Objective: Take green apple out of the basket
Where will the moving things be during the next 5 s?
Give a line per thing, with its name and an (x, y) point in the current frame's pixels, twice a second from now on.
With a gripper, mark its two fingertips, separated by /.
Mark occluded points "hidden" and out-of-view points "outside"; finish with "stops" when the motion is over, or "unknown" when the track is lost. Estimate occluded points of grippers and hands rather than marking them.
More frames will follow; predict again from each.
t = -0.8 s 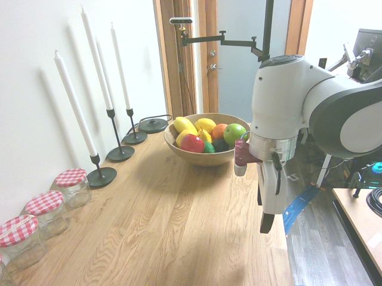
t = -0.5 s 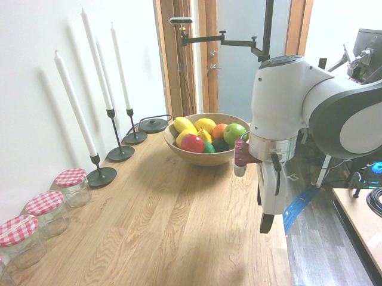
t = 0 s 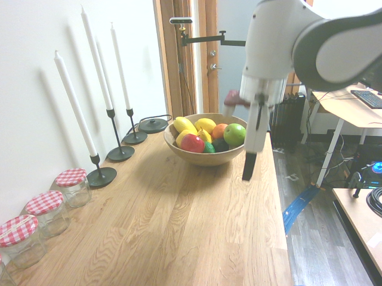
green apple: (235, 135) (235, 135) (235, 135) (235, 134) (236, 134) (230, 130) (216, 118) (200, 120) (188, 163) (183, 190) (183, 194)
gripper: (248, 159)/(246, 177) (253, 115)/(246, 125) (247, 113)/(238, 121) (239, 130)/(229, 136) (236, 132)/(226, 139) (235, 132)/(227, 138) (226, 101)/(218, 105) (199, 111)/(191, 119) (182, 160)/(172, 174) (181, 183)/(173, 198) (181, 189)/(174, 205)

